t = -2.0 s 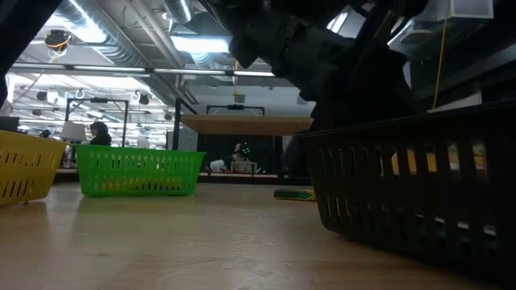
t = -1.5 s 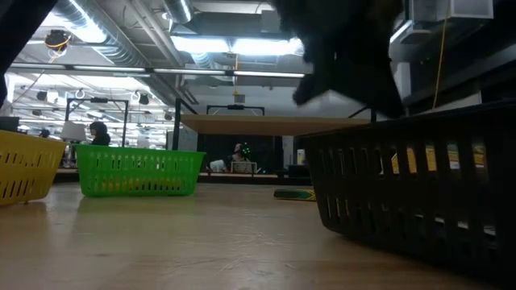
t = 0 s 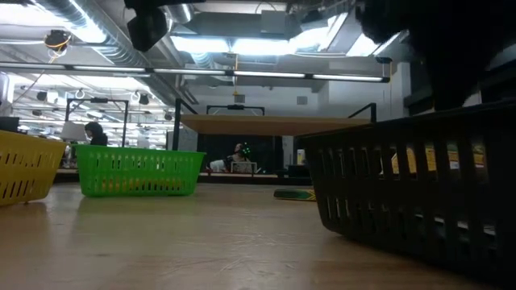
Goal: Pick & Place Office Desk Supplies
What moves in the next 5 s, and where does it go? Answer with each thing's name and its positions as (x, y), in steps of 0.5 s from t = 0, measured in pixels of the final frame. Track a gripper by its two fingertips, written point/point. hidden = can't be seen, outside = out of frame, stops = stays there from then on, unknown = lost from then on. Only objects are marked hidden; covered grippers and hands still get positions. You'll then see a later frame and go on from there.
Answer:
black plastic basket: (439, 189) (423, 185) (415, 183) (409, 183) (403, 182) (392, 180) (385, 179) stops
yellow printed box: (442, 165) (450, 158) (449, 156) (446, 156) (443, 155) hidden hidden hidden hidden hidden hidden
left gripper: outside (206, 5)/(198, 2) (212, 9)/(204, 5) (219, 15)/(211, 10) (227, 20)/(218, 14) (227, 18)/(219, 12) (229, 36)/(221, 30) (238, 46)/(229, 40) (261, 52)/(252, 45) (324, 101)/(313, 95) (313, 156)/(302, 150)
right gripper: (443, 129)/(451, 127) (440, 132)/(450, 131) (438, 131)/(449, 129) (437, 128)/(448, 126) (435, 125)/(447, 123) (388, 150)/(401, 148) (336, 92)/(365, 96) (346, 74)/(379, 81) (393, 107)/(419, 111) (431, 121)/(460, 121) (433, 124)/(461, 124)

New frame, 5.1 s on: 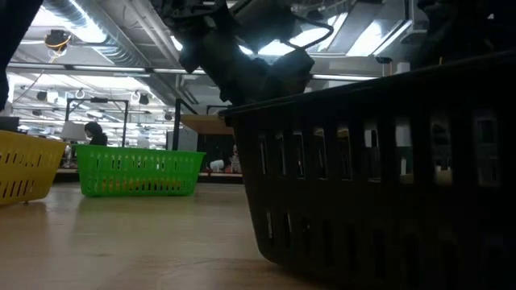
left gripper: (310, 167)/(299, 161) (306, 193)/(298, 186) (309, 190)/(299, 184) (309, 190)/(298, 184) (309, 192)/(298, 186) (312, 193)/(302, 187) (314, 193)/(305, 187) (314, 192)/(304, 187) (313, 193)/(303, 188) (307, 194)/(297, 189) (299, 196)/(290, 190)

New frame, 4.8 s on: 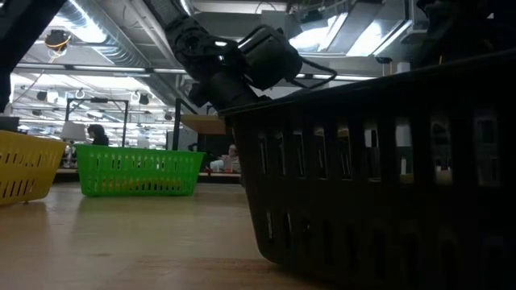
left gripper: (302, 196)/(293, 190) (293, 196)/(284, 190) (301, 195)/(292, 189) (302, 195)/(293, 189) (300, 196)/(291, 190) (285, 197)/(277, 192) (300, 196)/(292, 190) (317, 193)/(308, 189) (324, 192)/(314, 187) (324, 193)/(314, 188) (310, 195)/(301, 190)

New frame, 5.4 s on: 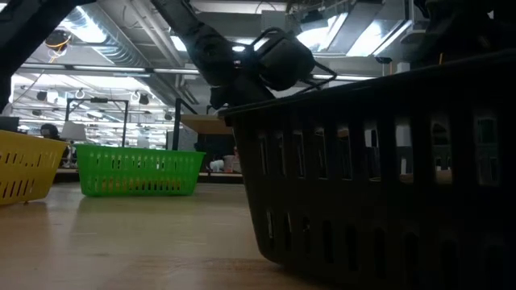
yellow and green Crayola crayon box: hidden hidden hidden hidden hidden hidden hidden hidden hidden (366, 113) (367, 26)
left gripper: (294, 197)/(286, 192) (313, 193)/(305, 188) (316, 188)/(308, 184) (326, 145)/(317, 139) (321, 93)/(312, 88) (293, 31)/(285, 27) (284, 3)/(277, 1) (285, 3)/(278, 1) (284, 4)/(277, 2) (286, 2)/(279, 0) outside
right gripper: (434, 125)/(462, 125) (429, 122)/(458, 122) (407, 109)/(439, 113) (415, 116)/(447, 120) (412, 132)/(444, 137) (394, 162)/(426, 166) (380, 183)/(407, 188) (376, 191)/(391, 196) (380, 162)/(388, 166) (368, 80)/(377, 82) (347, 2)/(356, 2)

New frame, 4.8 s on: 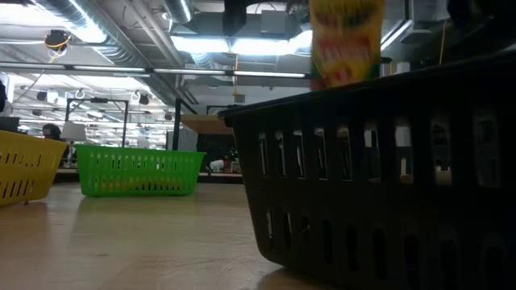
black plastic basket: (385, 179) (385, 179) (385, 179) (382, 170) (379, 166) (381, 179) (381, 179) (381, 179) (387, 183) (392, 185) (392, 185)
yellow and green Crayola crayon box: (346, 42) (399, 2) (382, 22) (376, 44) (392, 71) (411, 91) (419, 92) (408, 102) (394, 148) (395, 176) (395, 177)
right gripper: (347, 2)/(356, 2) outside outside outside outside (403, 5)/(415, 5) (413, 6)/(425, 6) (403, 11)/(425, 8) (381, 34)/(405, 28) outside outside

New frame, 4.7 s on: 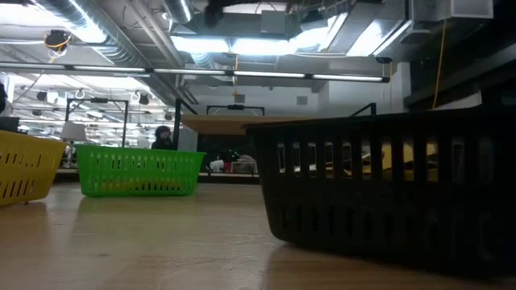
green plastic basket: (139, 172) (139, 172) (139, 172) (139, 172) (139, 172) (139, 172) (142, 172) (146, 172) (190, 130) (235, 89) (238, 81)
left gripper: outside (164, 52)/(173, 44) (160, 88)/(174, 82) (163, 114)/(177, 111) (153, 133)/(163, 130) (133, 150)/(139, 147) (144, 157)/(149, 154) (156, 164)/(159, 160) (201, 115)/(201, 112) (246, 67)/(244, 63) (248, 60)/(245, 56)

